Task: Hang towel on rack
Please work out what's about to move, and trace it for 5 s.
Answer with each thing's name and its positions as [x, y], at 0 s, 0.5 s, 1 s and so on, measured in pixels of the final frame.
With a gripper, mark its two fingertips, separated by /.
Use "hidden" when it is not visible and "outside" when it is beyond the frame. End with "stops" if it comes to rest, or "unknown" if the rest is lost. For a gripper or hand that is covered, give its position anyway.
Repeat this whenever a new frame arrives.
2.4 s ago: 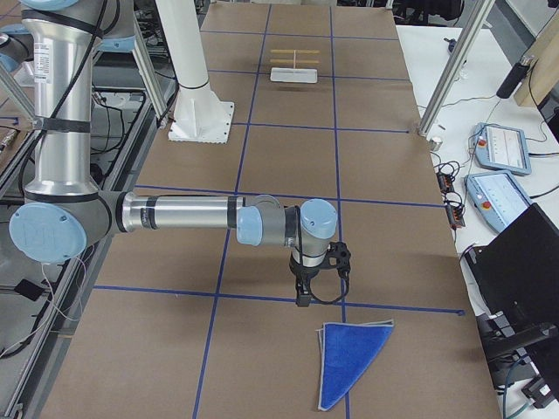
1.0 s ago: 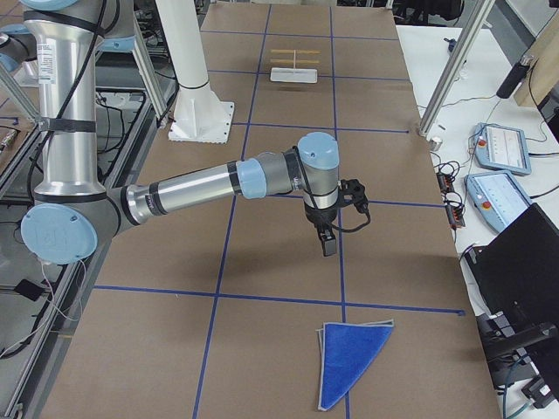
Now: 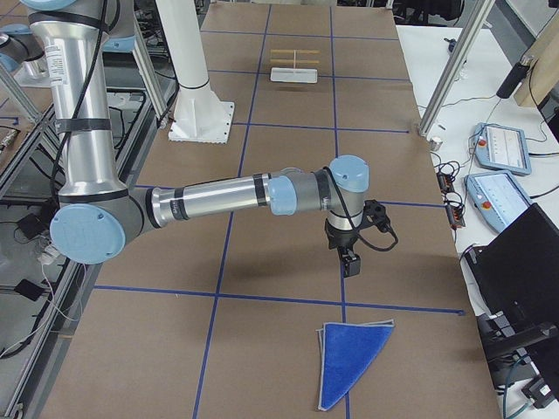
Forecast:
blue towel: [348, 356] [348, 356] [348, 356] [348, 356] [348, 356] [348, 356] [348, 357] [348, 358] [348, 360] [357, 354] [369, 323]
robot's right gripper: [334, 251]/[348, 277] [360, 293]/[376, 321] [355, 311]/[370, 340] [364, 323]/[381, 353] [370, 320]/[387, 348] [370, 317]/[388, 343] [373, 320]/[390, 343] [378, 333]/[386, 344] [381, 338]/[382, 340] [389, 339]/[390, 339] [409, 302]/[409, 302]

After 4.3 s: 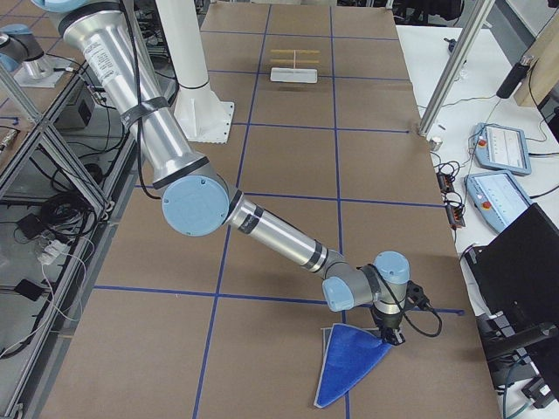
blue towel: [348, 361] [368, 346] [366, 282] [359, 210] [340, 151] [322, 117] [317, 107] [309, 104] [302, 100] stops
robot's left gripper: outside outside outside outside [334, 2]/[333, 3] [337, 18]/[344, 15] [332, 47]/[342, 42] [326, 60]/[337, 55] [316, 69]/[329, 64] [310, 74]/[324, 68] [306, 76]/[320, 71]
robot's right gripper: [385, 340]/[385, 341] [400, 323]/[400, 323] [408, 266]/[409, 266] [379, 186]/[379, 186] [346, 122]/[346, 122] [328, 93]/[328, 94] [318, 83]/[319, 84] [307, 77]/[307, 77] [304, 75]/[304, 75] [305, 73]/[305, 74] [308, 72]/[308, 72]

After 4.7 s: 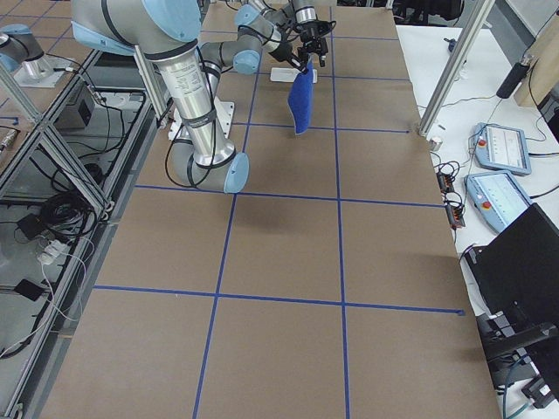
blue towel: [300, 98] [302, 97] [304, 95] [305, 94] [304, 94] [304, 93] [308, 94] [312, 93] [311, 82] [311, 70] [311, 60]
robot's left gripper: [308, 75]/[322, 70] [305, 77]/[319, 72] [311, 77]/[320, 74] [314, 78]/[319, 76] [314, 79]/[319, 77] [315, 79]/[319, 78] [317, 79]/[317, 78] [318, 77]/[318, 77] [319, 70]/[319, 70] [317, 59]/[317, 59] [312, 47]/[312, 47]
robot's right gripper: [306, 73]/[307, 73] [309, 71]/[309, 71] [310, 71]/[310, 71] [309, 72]/[309, 72] [309, 69]/[309, 69] [308, 67]/[308, 67] [308, 69]/[308, 69] [308, 69]/[314, 79] [328, 97]/[334, 112] [361, 143]/[371, 158] [373, 189]/[388, 208]

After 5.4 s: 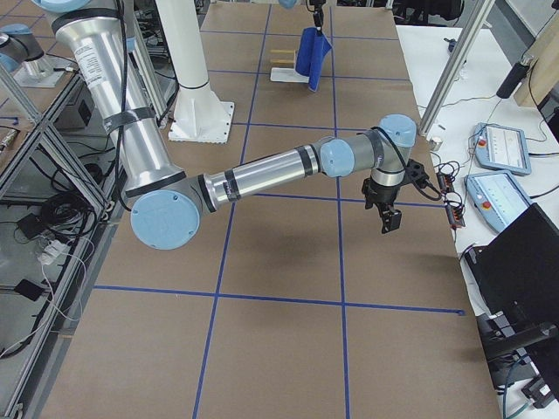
robot's left gripper: [319, 40]/[319, 40] [315, 40]/[315, 40] [313, 38]/[310, 39] [321, 25]/[315, 29] outside/[322, 7] outside/[314, 0] outside/[312, 3] stops
robot's right gripper: [369, 209]/[385, 231] [368, 213]/[384, 236] [367, 215]/[382, 238] [357, 233]/[370, 258] [345, 249]/[355, 275] [341, 252]/[351, 279] [340, 253]/[350, 280] [338, 254]/[348, 281] [331, 261]/[339, 289] stops

